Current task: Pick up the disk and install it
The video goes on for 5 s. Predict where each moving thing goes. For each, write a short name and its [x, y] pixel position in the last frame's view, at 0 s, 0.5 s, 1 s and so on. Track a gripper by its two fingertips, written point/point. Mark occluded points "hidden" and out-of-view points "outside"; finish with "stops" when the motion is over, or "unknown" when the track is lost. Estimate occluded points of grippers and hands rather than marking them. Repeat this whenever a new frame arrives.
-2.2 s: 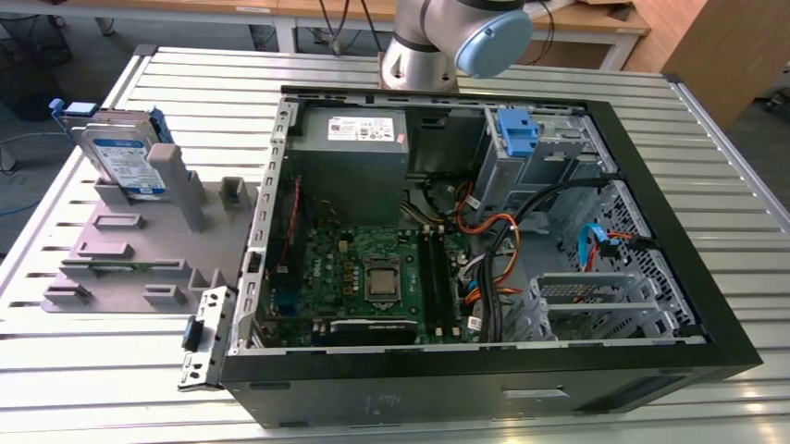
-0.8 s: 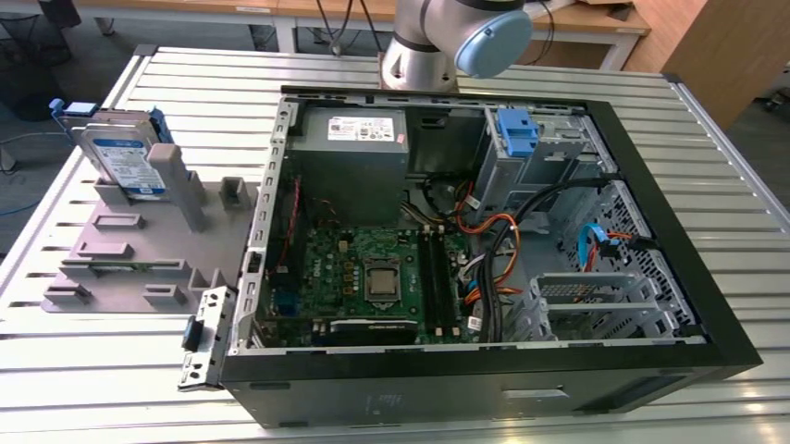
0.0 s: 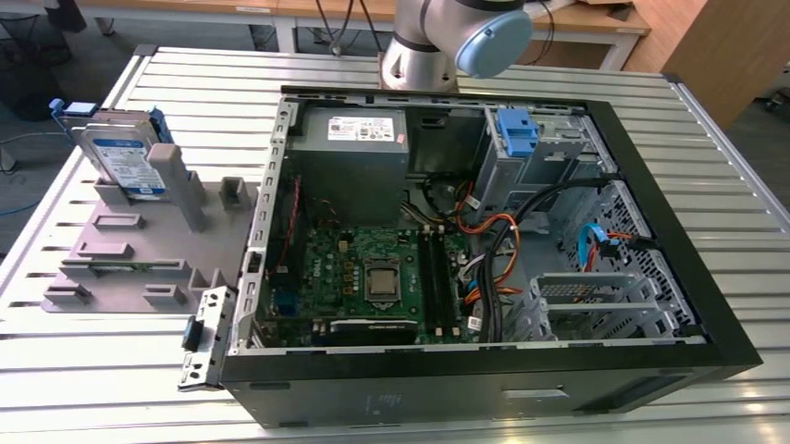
black robot gripper: [52, 11]/[72, 33] [53, 12]/[73, 35] [57, 17]/[78, 40] [60, 26]/[81, 47] [63, 36]/[84, 55] [66, 41]/[86, 60] [69, 46]/[88, 65] [71, 52]/[91, 70] [74, 57]/[93, 75] stops

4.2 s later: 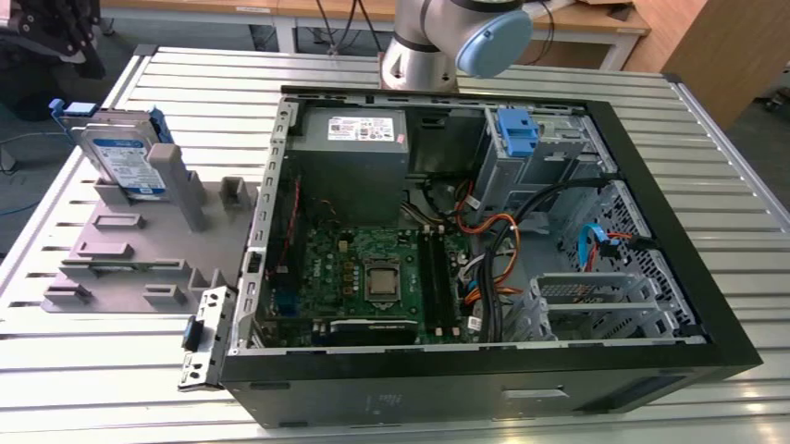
black robot gripper: [75, 59]/[94, 76] [76, 61]/[94, 78] [77, 63]/[95, 79] [78, 64]/[95, 80] [81, 70]/[98, 85] [84, 75]/[100, 90] [86, 79]/[102, 94] [88, 81]/[104, 96] [89, 84]/[105, 98] stops

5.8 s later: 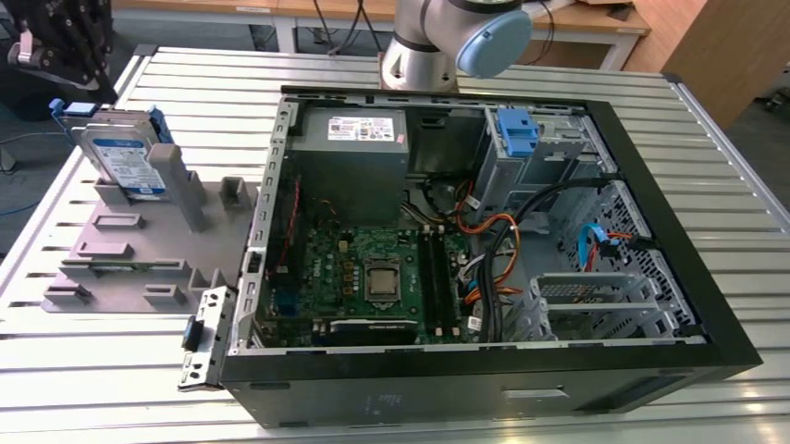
black robot gripper: [91, 89]/[107, 102] [93, 93]/[108, 106] [94, 97]/[109, 109] [94, 99]/[109, 109] [96, 106]/[111, 106] [98, 120]/[114, 99] stops

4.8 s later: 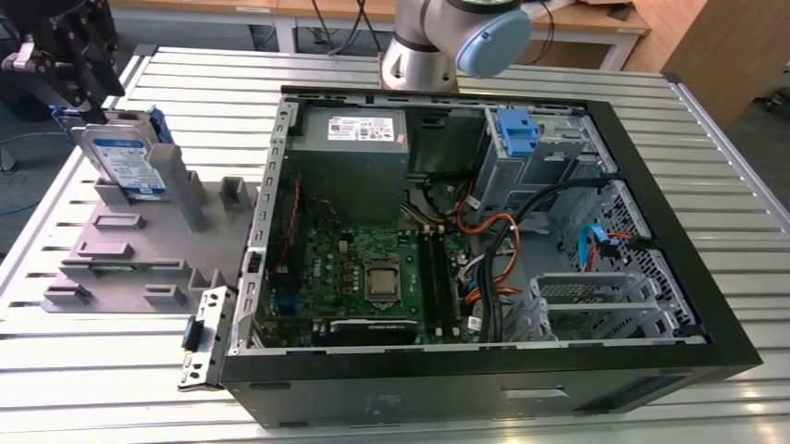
black robot gripper: [96, 123]/[116, 95] [98, 126]/[116, 97] [99, 128]/[116, 100] [100, 132]/[117, 104] [103, 136]/[119, 109] [105, 140]/[120, 114] stops

